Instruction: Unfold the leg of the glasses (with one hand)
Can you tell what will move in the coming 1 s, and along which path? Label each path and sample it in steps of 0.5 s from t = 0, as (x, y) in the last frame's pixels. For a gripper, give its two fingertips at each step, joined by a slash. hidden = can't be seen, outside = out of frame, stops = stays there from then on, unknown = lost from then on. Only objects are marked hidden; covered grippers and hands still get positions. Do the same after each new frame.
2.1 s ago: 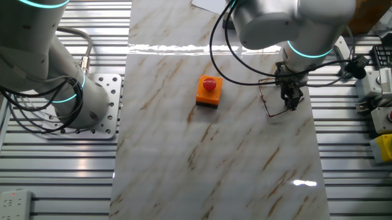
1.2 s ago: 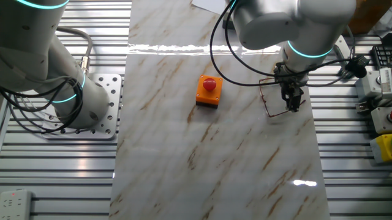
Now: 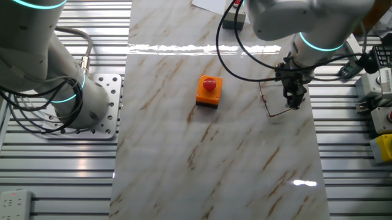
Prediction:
gripper: (277, 81)/(288, 107) (275, 81)/(284, 103) (266, 75)/(272, 93)

